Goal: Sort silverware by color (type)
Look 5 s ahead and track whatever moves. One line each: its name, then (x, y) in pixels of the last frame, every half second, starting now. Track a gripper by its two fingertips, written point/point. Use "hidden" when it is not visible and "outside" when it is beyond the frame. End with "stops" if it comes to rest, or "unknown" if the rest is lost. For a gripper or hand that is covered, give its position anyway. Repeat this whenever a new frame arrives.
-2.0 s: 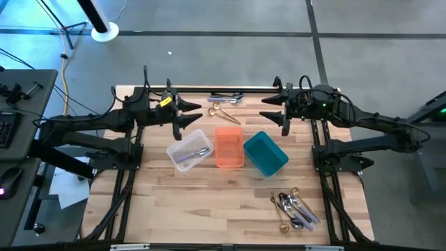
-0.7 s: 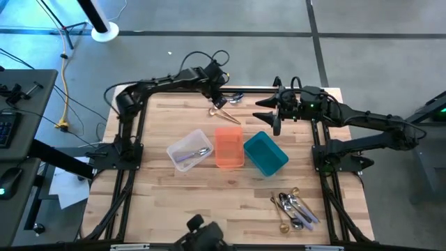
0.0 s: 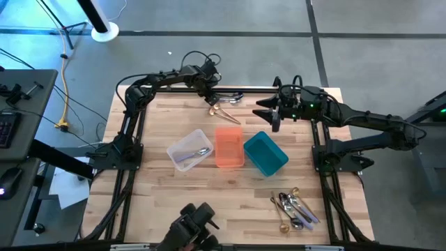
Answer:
lavender-handled silver spoon: (224, 100) (224, 101) (224, 101) (223, 101) (222, 100) (222, 100) (219, 106) (214, 113) (212, 113) stops
robot's left gripper: (208, 97)/(212, 101) (208, 101)/(211, 105) (209, 102)/(210, 106) (209, 102)/(210, 104) (209, 102)/(209, 104) (208, 104)/(208, 104) (203, 109)/(203, 109) (199, 115)/(199, 115) (196, 119)/(196, 119) (196, 117)/(196, 117) (196, 113)/(196, 114)

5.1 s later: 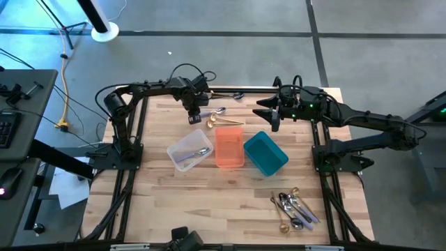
lavender-handled silver spoon: (210, 113) (210, 113) (210, 113) (210, 113) (209, 113) (209, 112) (209, 110) (209, 100) (206, 85) (206, 92) (210, 115)
robot's left gripper: (197, 113)/(197, 115) (206, 103)/(207, 110) (215, 100)/(216, 106) (214, 104)/(215, 110) (213, 108)/(213, 114) (214, 111)/(214, 112) (214, 112)/(214, 112) (214, 100)/(214, 100) (209, 77)/(209, 77) (206, 92)/(206, 92) (211, 112)/(211, 112)

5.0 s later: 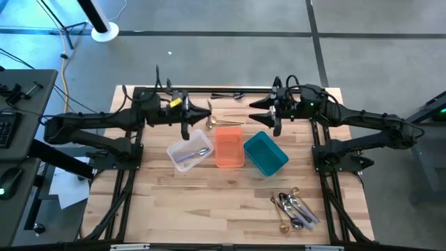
lavender-handled silver spoon: (210, 115) (210, 115) (210, 115) (210, 115) (209, 116) (201, 125) (187, 143) (191, 148) stops
robot's left gripper: (211, 112)/(211, 112) (212, 111)/(212, 111) (212, 111)/(212, 111) (212, 111)/(212, 111) (212, 112)/(212, 112) (202, 123)/(202, 123) (191, 139)/(191, 139) (195, 146)/(195, 146) (193, 149)/(193, 149) stops
robot's right gripper: (249, 115)/(249, 106) (250, 114)/(249, 104) (249, 113)/(249, 104) (248, 113)/(248, 108) (249, 114)/(248, 114) stops

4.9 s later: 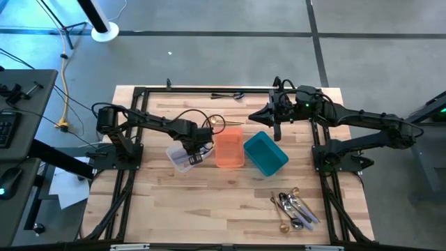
robot's left gripper: (193, 149)/(194, 151) (192, 147)/(193, 153) (191, 144)/(193, 151) (201, 126)/(204, 134) (199, 102)/(200, 112) (198, 108)/(199, 117) (198, 108)/(199, 117) (199, 117)/(199, 117) stops

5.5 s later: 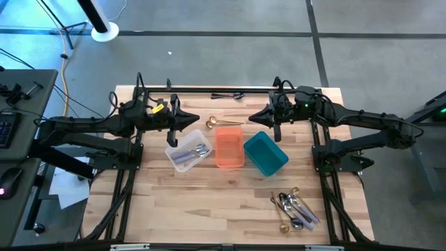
robot's right gripper: (249, 118)/(249, 118) (249, 117)/(249, 117) (249, 119)/(249, 113) (254, 142)/(252, 134) (276, 187)/(280, 181) (297, 206)/(306, 205) (296, 213)/(306, 210) (295, 208)/(305, 206) (295, 205)/(305, 204) stops

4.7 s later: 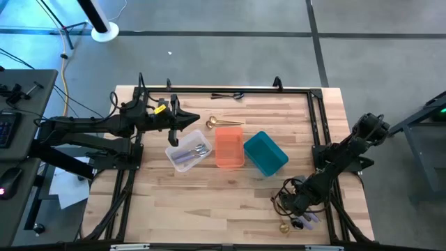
lavender-handled silver spoon: (302, 208) (302, 208) (302, 208) (302, 208) (302, 208) (300, 210) (298, 211) (299, 210) (300, 206) (301, 199) (297, 202)
robot's right gripper: (295, 205)/(302, 204) (296, 204)/(302, 203) (297, 204)/(304, 203) (297, 204)/(304, 203) (296, 203)/(303, 203) (300, 202)/(300, 202) (300, 202)/(300, 202) (299, 203)/(299, 203) (300, 200)/(300, 200) (302, 194)/(302, 194) (295, 199)/(299, 199)

